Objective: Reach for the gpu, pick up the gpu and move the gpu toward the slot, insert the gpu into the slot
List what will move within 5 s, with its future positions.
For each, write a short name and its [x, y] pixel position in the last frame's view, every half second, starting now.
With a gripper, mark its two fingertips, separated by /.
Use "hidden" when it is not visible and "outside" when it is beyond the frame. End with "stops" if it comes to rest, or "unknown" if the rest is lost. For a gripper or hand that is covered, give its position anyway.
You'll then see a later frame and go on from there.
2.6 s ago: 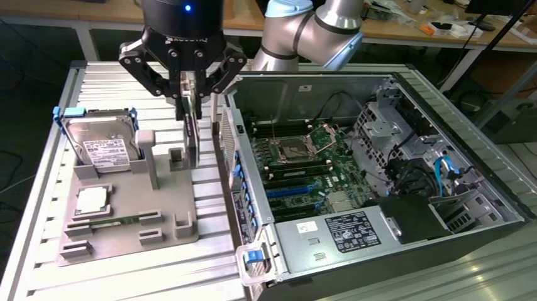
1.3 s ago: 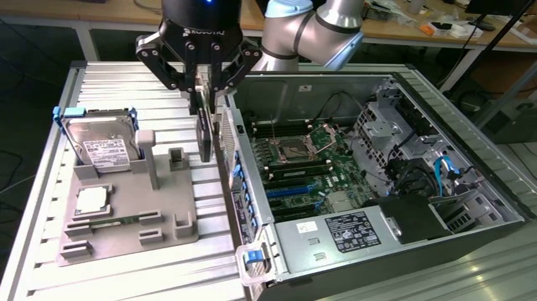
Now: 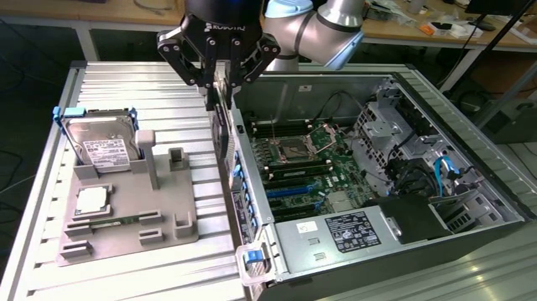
graphics card: [221, 114] [228, 113] [236, 112] [242, 111] [249, 111] [256, 111] [262, 111] [268, 111] [274, 111] [280, 111] [286, 110]
black two-finger gripper: [211, 110]/[227, 110] [218, 110]/[235, 109] [227, 110]/[243, 109] [235, 109]/[249, 108] [242, 109]/[256, 108] [249, 108]/[264, 107] [256, 108]/[270, 107] [261, 108]/[276, 107] [268, 107]/[282, 107] [274, 107]/[288, 106] [280, 107]/[293, 106]

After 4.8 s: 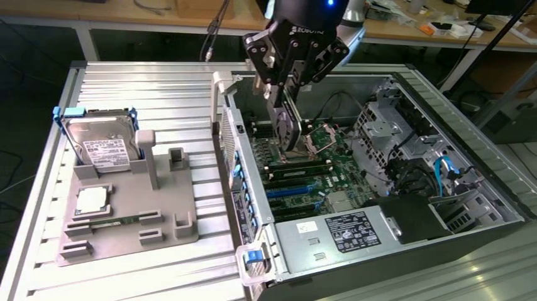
graphics card: [284, 110] [289, 110] [295, 110] [300, 110] [306, 110] [310, 110] [315, 110] [321, 110] [326, 110] stops
black two-finger gripper: [278, 107]/[291, 106] [284, 107]/[297, 106] [290, 107]/[303, 106] [296, 106]/[308, 106] [301, 106]/[314, 105] [306, 106]/[319, 105] [312, 106]/[324, 105] [319, 105]/[331, 105] [323, 105]/[335, 105] stops

